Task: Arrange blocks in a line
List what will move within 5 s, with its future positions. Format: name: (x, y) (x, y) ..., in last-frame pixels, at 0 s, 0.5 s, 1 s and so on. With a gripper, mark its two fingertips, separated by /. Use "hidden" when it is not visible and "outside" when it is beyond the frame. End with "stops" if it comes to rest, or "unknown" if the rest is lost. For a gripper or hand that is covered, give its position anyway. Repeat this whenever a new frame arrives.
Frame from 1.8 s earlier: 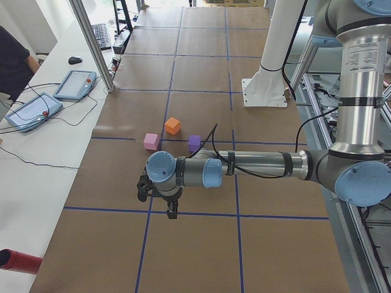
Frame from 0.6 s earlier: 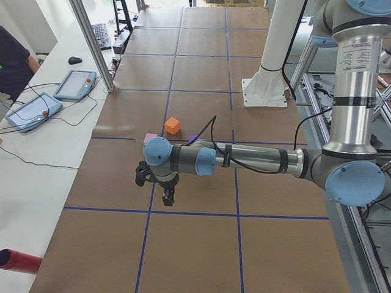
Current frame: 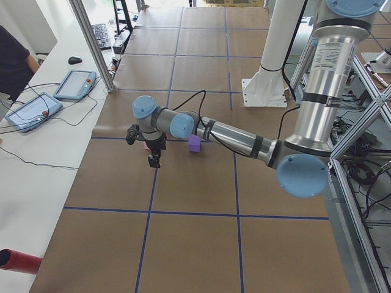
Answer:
robot's left gripper: (158, 162)/(164, 146) (159, 140)/(167, 127) (163, 127)/(172, 115) (167, 123)/(177, 113) (169, 126)/(178, 116) (170, 128)/(180, 118) (170, 128)/(180, 118) (170, 130)/(179, 120) (169, 131)/(179, 121) stops

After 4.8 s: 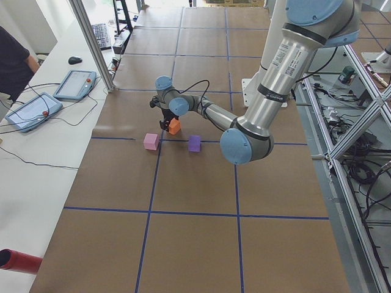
orange cube: (173, 126) (168, 125) (164, 125) (164, 129) (167, 134) (169, 140) (171, 142) stops
robot's left gripper: (168, 131)/(177, 122) (168, 127)/(175, 121) (159, 124)/(164, 118) (166, 137)/(171, 129) (168, 142)/(172, 134) (167, 146)/(170, 137) (169, 146)/(171, 138) stops

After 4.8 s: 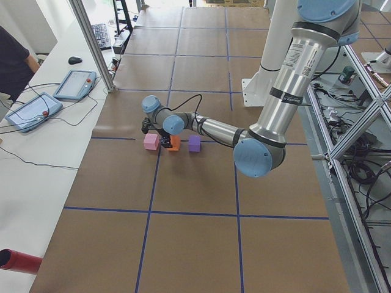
robot's left gripper: (171, 148)/(173, 138) (170, 149)/(174, 135) (168, 143)/(172, 129) (164, 140)/(167, 125) (165, 165)/(164, 148) (169, 194)/(169, 174) (169, 214)/(171, 192) (174, 221)/(176, 198) stops

